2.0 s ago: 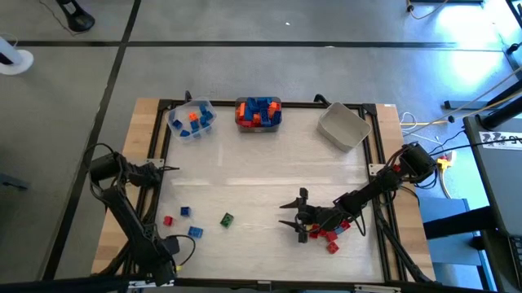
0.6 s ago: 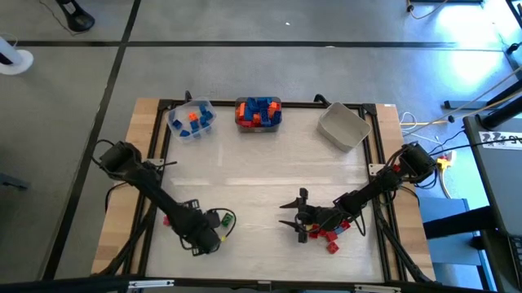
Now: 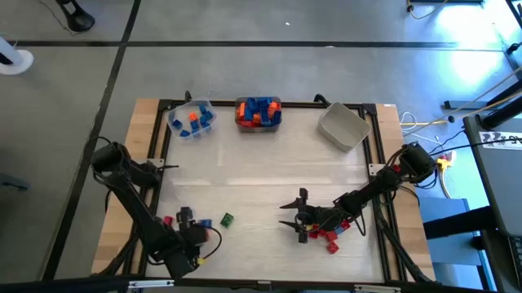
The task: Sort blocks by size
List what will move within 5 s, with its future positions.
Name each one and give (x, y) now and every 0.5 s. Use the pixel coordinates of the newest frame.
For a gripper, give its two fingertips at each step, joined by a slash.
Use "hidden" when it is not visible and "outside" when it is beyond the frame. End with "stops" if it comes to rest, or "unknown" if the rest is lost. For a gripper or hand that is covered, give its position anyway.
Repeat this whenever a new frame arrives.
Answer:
small orange block: hidden (206, 238) (209, 238) (210, 240) (214, 238) (222, 230) (231, 202) (236, 169) (238, 142) (240, 120) hidden
robot's left gripper: (201, 230)/(203, 242) (203, 229)/(206, 240) (208, 231)/(210, 242) (211, 230)/(213, 241) (214, 234)/(215, 241) (223, 228)/(224, 236) (235, 198)/(237, 206) (240, 162)/(243, 169) (240, 138)/(243, 145) (229, 114)/(233, 119) (204, 102)/(211, 105)

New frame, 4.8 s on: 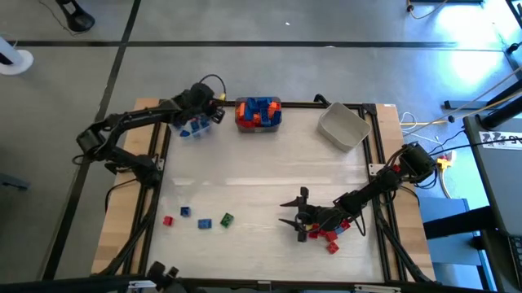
robot's left gripper: (210, 102)/(215, 106) (202, 103)/(210, 107) (206, 104)/(216, 110) (227, 142)/(234, 153) (224, 183)/(229, 196) (214, 207)/(218, 220) (191, 207)/(195, 220) (185, 204)/(186, 217) (186, 205)/(187, 217) (188, 213)/(189, 219) (210, 189)/(213, 195)

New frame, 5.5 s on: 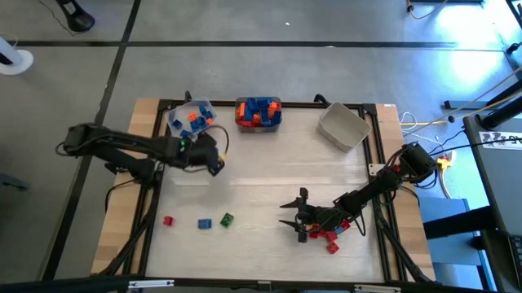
robot's left gripper: (211, 148)/(216, 153) (197, 122)/(203, 125) (189, 110)/(197, 113) (195, 115)/(204, 120) (216, 145)/(223, 153) (200, 185)/(206, 193) (180, 209)/(188, 216) (164, 215)/(173, 221) (162, 217)/(172, 222) (168, 219)/(172, 221) (185, 204)/(189, 207)

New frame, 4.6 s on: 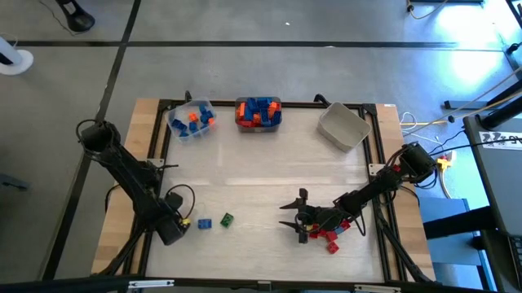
robot's left gripper: (169, 219)/(172, 221) (189, 196)/(193, 199) (200, 151)/(204, 154) (191, 126)/(195, 128) (187, 118)/(191, 120) (191, 117)/(199, 123) (224, 147)/(229, 156) (235, 184)/(236, 195) (241, 201)/(241, 212) stops
robot's right gripper: (279, 222)/(280, 209) (279, 221)/(280, 208) (279, 221)/(280, 208) (279, 222)/(280, 208) (279, 221)/(280, 208) (279, 221)/(280, 208) (279, 220)/(280, 207) (281, 217)/(282, 204) (319, 213)/(320, 201) (328, 217)/(330, 205) (325, 217)/(326, 205)

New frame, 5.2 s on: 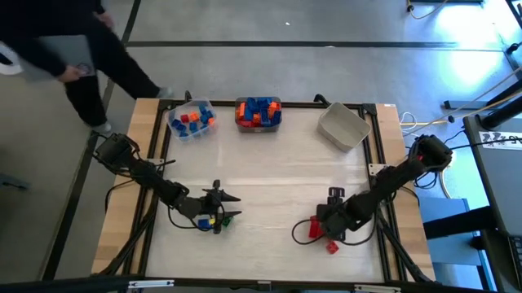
small orange block: hidden hidden hidden hidden hidden (234, 133) (208, 121) (202, 115) (201, 118) (199, 122) (197, 122)
robot's left gripper: (241, 201)/(242, 212) (241, 201)/(242, 212) (241, 201)/(242, 212) (234, 200)/(234, 211) (222, 166)/(225, 177) (207, 136)/(212, 146) (203, 129)/(209, 139) (203, 129)/(210, 139) (203, 129)/(210, 140) (204, 130)/(210, 141) (208, 139)/(212, 151)
robot's right gripper: (327, 219)/(327, 207) (326, 217)/(327, 208) (326, 209)/(327, 204) (286, 184)/(286, 179) (256, 149)/(257, 145) (231, 138)/(233, 134) (204, 123)/(206, 119) (199, 117)/(201, 113) (201, 111)/(205, 106) (199, 116)/(205, 106) (238, 117)/(241, 109)

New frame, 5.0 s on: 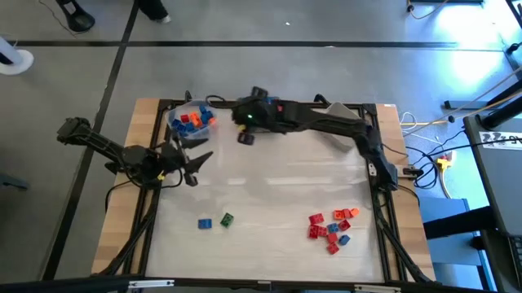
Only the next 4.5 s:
small orange block: (353, 212) (353, 212) hidden hidden hidden hidden hidden hidden hidden (365, 211)
robot's left gripper: (208, 139)/(212, 151) (220, 152)/(221, 165) (224, 154)/(226, 166) stops
robot's right gripper: (238, 117)/(241, 109) (286, 152)/(288, 144) (314, 183)/(317, 174) (340, 198)/(343, 190) (336, 211)/(339, 203) (341, 220)/(344, 211) (336, 221)/(340, 204) (337, 219)/(339, 205) (338, 216)/(339, 209) (320, 211)/(321, 204)

